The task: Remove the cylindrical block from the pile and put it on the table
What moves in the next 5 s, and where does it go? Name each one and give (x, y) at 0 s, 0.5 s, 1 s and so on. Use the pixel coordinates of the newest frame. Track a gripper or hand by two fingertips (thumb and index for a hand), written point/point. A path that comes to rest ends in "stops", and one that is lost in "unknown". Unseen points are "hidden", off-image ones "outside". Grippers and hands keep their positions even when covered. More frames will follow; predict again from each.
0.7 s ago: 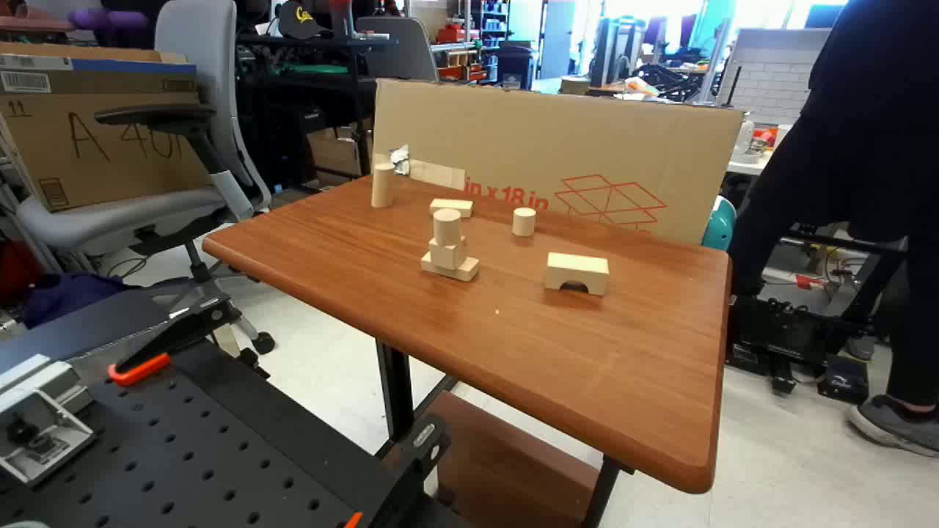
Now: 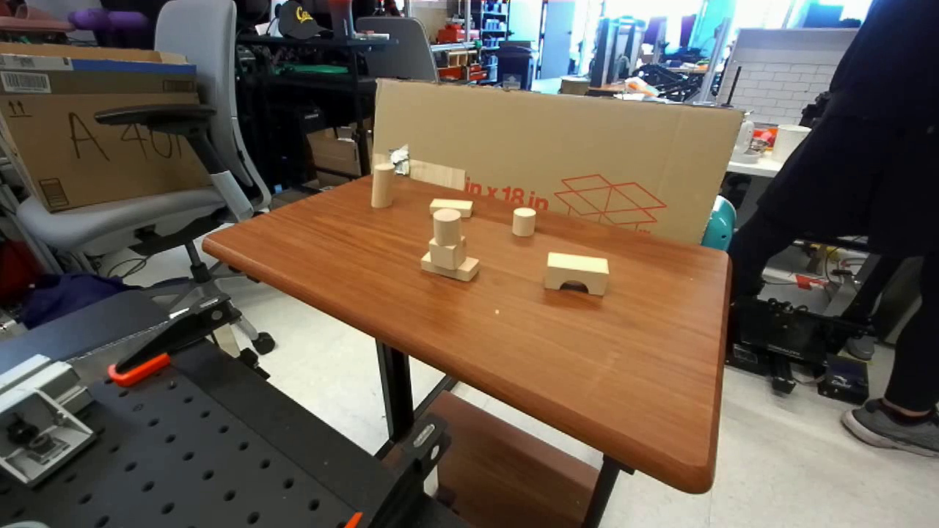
short wooden cylinder: (446, 227) (446, 227) (446, 227) (446, 227) (446, 227) (446, 227) (446, 227) (446, 227) (445, 224) (442, 221) (403, 214)
black robot gripper: outside outside outside outside (375, 65)/(472, 69) (393, 117)/(483, 120) (393, 166)/(478, 169) (396, 200)/(472, 206) (412, 210)/(464, 215) (424, 220)/(454, 222) (386, 213)/(414, 216)
human hand on the left: outside outside outside outside (788, 150)/(780, 162) (874, 155)/(882, 165) (852, 168)/(851, 178) (890, 140)/(894, 149) (884, 147)/(881, 158) (879, 154)/(869, 165) (889, 147)/(876, 159)
human hand on the right: outside outside outside outside outside (901, 159)/(908, 167) (904, 160)/(908, 171) (909, 164)/(911, 175) (918, 175)/(923, 187) (926, 186)/(935, 198) outside

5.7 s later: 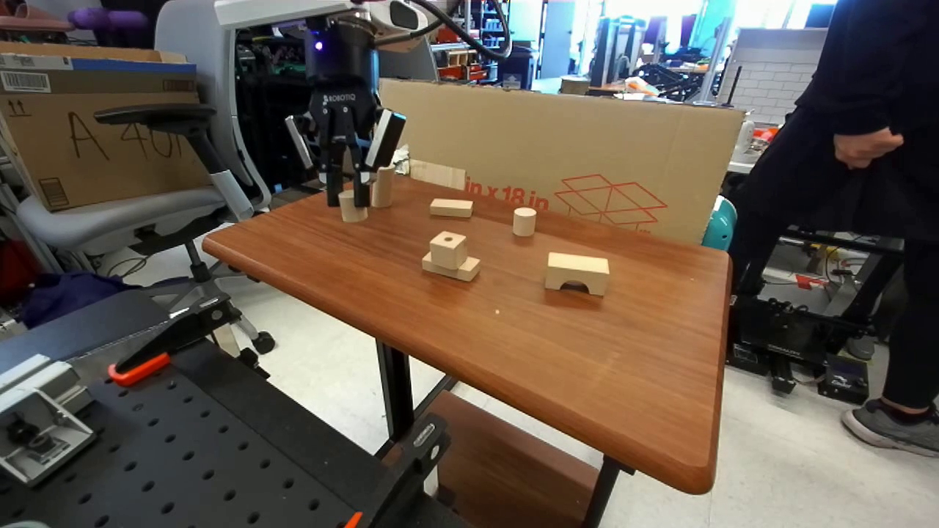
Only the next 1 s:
short wooden cylinder: (352, 205) (355, 221) (358, 237)
black robot gripper: (335, 205)/(362, 207) (331, 198)/(374, 198) (328, 191)/(386, 190)

